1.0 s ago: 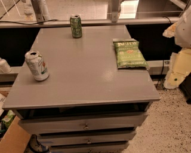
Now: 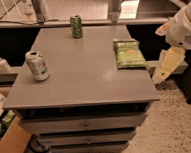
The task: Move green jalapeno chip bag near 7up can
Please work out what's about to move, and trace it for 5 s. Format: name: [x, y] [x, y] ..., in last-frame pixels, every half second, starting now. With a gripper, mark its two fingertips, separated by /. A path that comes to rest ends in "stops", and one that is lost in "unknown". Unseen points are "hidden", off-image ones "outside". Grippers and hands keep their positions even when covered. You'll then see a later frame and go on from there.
green jalapeno chip bag: [129, 54] [129, 54] [129, 54] [129, 54] [129, 54] [129, 54] [129, 54] [127, 53] [123, 48] [111, 43] [97, 45]
robot gripper with yellow fingers: [156, 81]/[156, 73] [145, 73]/[146, 65] [138, 66]/[139, 59] [133, 63]/[134, 55] [130, 62]/[131, 54] [127, 64]/[130, 54] [127, 61]/[129, 54] [128, 56]/[129, 52] [125, 48]/[126, 46] [114, 43]/[115, 40] [100, 43]/[101, 41]

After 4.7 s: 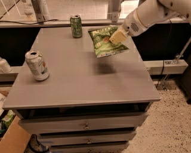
green jalapeno chip bag: [107, 42] [93, 46] [82, 51] [75, 56] [72, 57] [68, 58] [64, 60] [61, 62] [58, 64] [57, 67] [57, 69]
white 7up can: [37, 66] [37, 66] [37, 66] [37, 66] [37, 66] [37, 66] [37, 66] [36, 66] [36, 66] [32, 67] [31, 68]
robot gripper with yellow fingers: [110, 41]/[111, 39] [95, 45]/[97, 42] [85, 50]/[86, 47] [78, 54]/[78, 51] [75, 55]/[76, 52] [71, 56]/[71, 53] [67, 58]/[68, 55] [64, 60]/[65, 57] [60, 62]/[61, 59] [58, 67]/[60, 62] [57, 76]/[58, 64]

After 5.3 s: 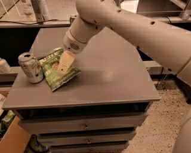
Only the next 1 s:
robot gripper with yellow fingers: [59, 75]/[61, 64] [76, 61]/[77, 52] [99, 45]/[99, 36]

